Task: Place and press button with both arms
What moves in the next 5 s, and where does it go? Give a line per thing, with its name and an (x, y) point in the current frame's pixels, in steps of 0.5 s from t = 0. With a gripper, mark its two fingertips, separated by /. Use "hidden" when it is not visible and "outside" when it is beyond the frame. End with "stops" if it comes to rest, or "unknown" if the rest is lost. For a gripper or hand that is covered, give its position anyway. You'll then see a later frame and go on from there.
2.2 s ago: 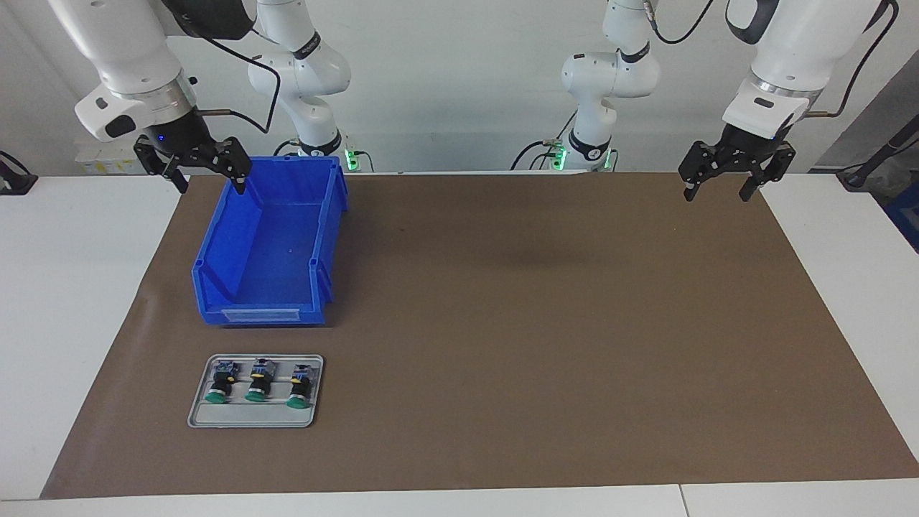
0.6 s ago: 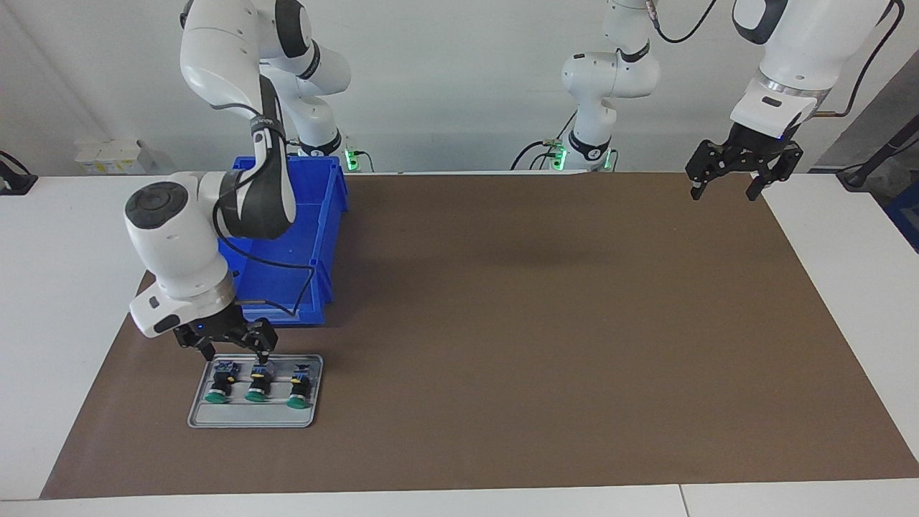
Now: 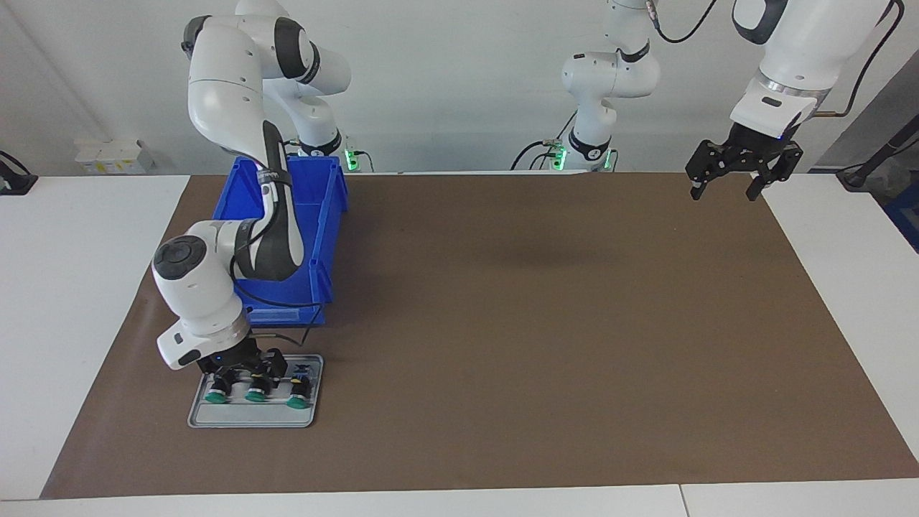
green-capped push button: (260, 379) (260, 379) (257, 382) (268, 372) (366, 324) (438, 299) (481, 301) (491, 300) (484, 303) stops
robot's left gripper: (699, 195)/(751, 195) (699, 195)/(751, 195) (699, 195)/(751, 195) (699, 195)/(751, 195) (699, 195)/(751, 195) (698, 195)/(750, 195) (690, 195)/(743, 196) (690, 194)/(744, 198) (690, 197)/(745, 204) (684, 195)/(739, 206) (650, 201)/(701, 218)
robot's right gripper: (231, 382)/(273, 385) (238, 379)/(272, 380) (250, 383)/(265, 383) (254, 364)/(272, 364) (362, 320)/(378, 322) (436, 290)/(448, 298) (482, 299)/(487, 310) (487, 298)/(491, 309) (482, 300)/(484, 311) (478, 286)/(487, 317) (428, 276)/(446, 307)

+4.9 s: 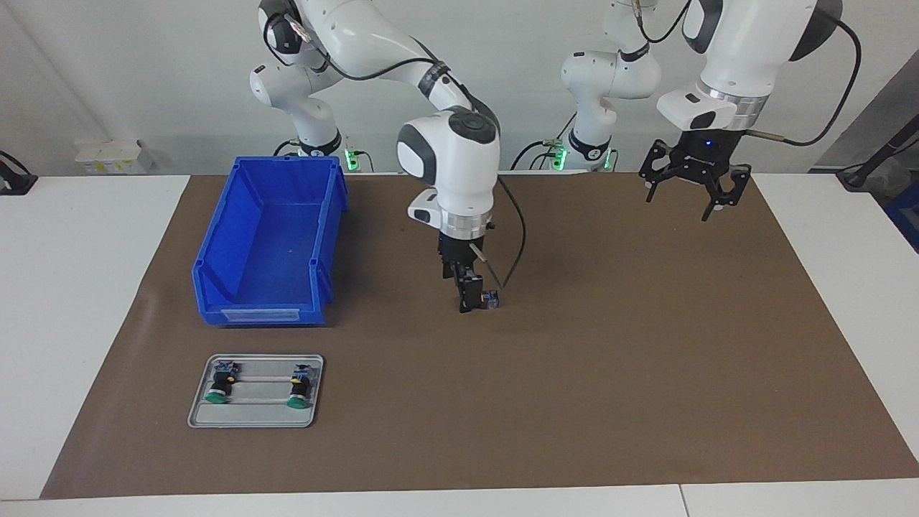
robot's left gripper: (659, 197)/(713, 212) (598, 220)/(635, 242) (529, 241)/(553, 267) (499, 253)/(519, 280) (478, 277)/(495, 306) (470, 279)/(483, 309) (462, 276)/(474, 305) (463, 283)/(475, 311) (460, 288)/(471, 316) (459, 291)/(469, 315) (461, 299)/(467, 312)
robot's right gripper: (449, 279)/(465, 311) (340, 265)/(366, 294) (206, 237)/(249, 255) (190, 194)/(239, 205) (194, 196)/(247, 198) (192, 196)/(244, 199) (186, 196)/(238, 200) (192, 196)/(244, 200) (197, 191)/(249, 194) stops

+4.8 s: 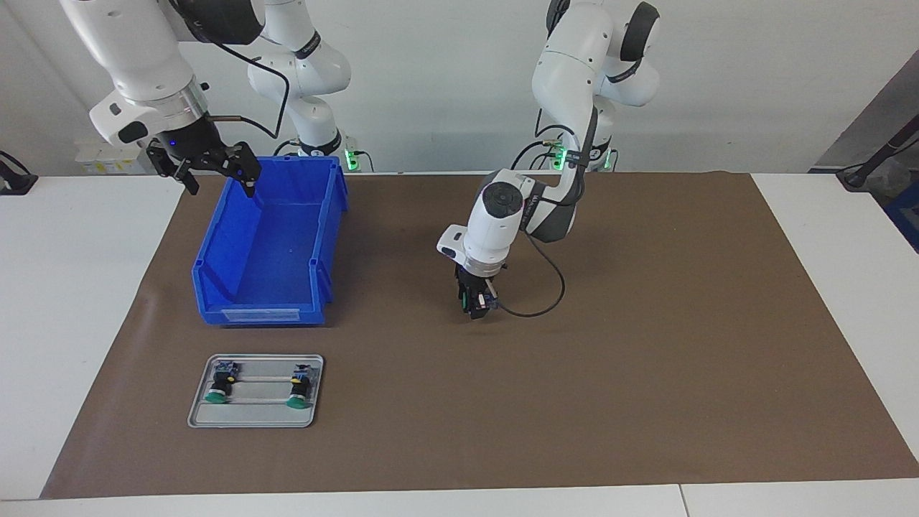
green-capped push button: (480, 302) (481, 303) (496, 313) (501, 314) (560, 290) (565, 283) (553, 279) (540, 275) (526, 273) (516, 275) (517, 278)
robot's left gripper: (461, 298)/(467, 312) (461, 299)/(467, 312) (475, 310)/(481, 323) (492, 306)/(500, 321) (540, 283)/(548, 300) (550, 273)/(557, 289) (538, 262)/(545, 276) (527, 262)/(534, 276) (508, 263)/(515, 277) stops

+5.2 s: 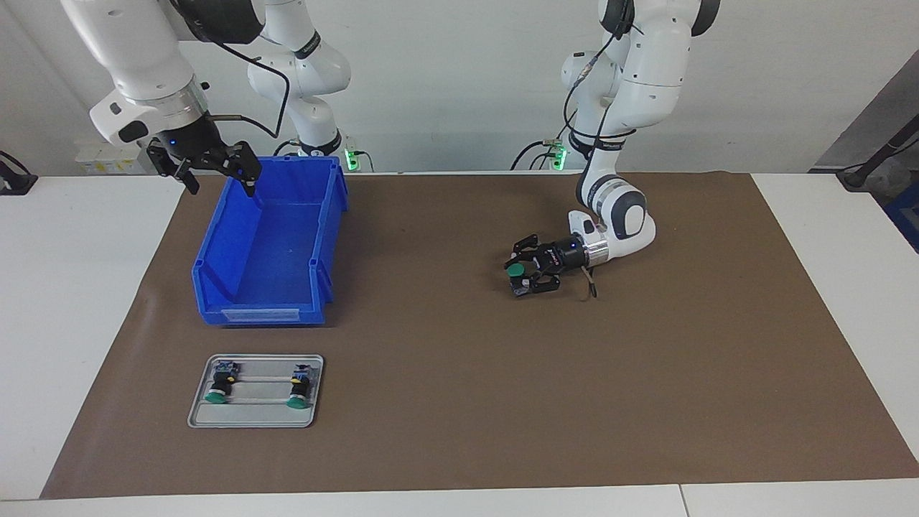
robot's left gripper: (504, 268)/(511, 282) (505, 268)/(511, 282) (506, 270)/(513, 284) (510, 275)/(518, 289) (512, 277)/(520, 292) (512, 277)/(521, 291) (513, 277)/(521, 292) (515, 275)/(527, 296) (515, 275)/(529, 297) (518, 273)/(534, 300) (522, 268)/(542, 301)

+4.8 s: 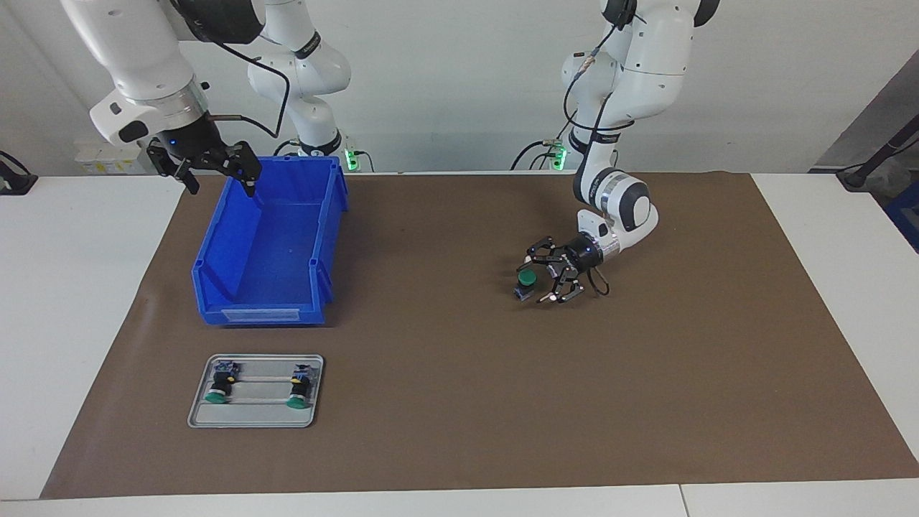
robot's left gripper: (521, 271)/(540, 302) (525, 266)/(545, 300) (525, 271)/(555, 303) (519, 264)/(552, 297) (522, 249)/(553, 285) (576, 216)/(612, 249) (622, 201)/(669, 219) (631, 184)/(677, 195) (586, 202)/(620, 205) (546, 251)/(547, 251) (542, 273)/(542, 273)

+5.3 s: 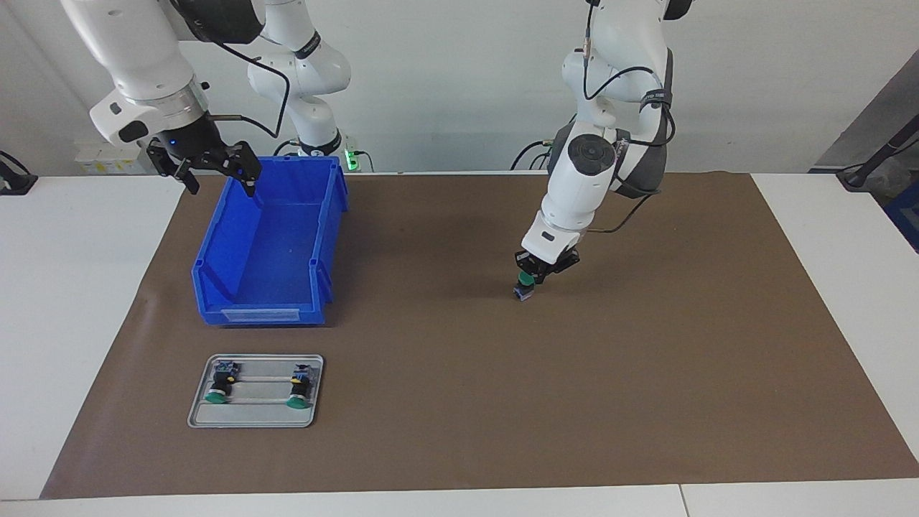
robot's left gripper: (539, 280)/(539, 280) (534, 283)/(534, 283) (532, 286)/(532, 286) (538, 276)/(538, 276) (619, 252)/(620, 252) (693, 217)/(696, 217) (686, 202)/(729, 202) (692, 202)/(742, 200) stops
robot's right gripper: (198, 190)/(250, 192) (198, 190)/(250, 192) (198, 190)/(250, 192) (198, 190)/(250, 192) (198, 190)/(250, 192) (197, 191)/(249, 192) (319, 208)/(370, 207) (463, 248)/(504, 261) (507, 267)/(540, 287) (515, 273)/(547, 292) (512, 282)/(539, 298)

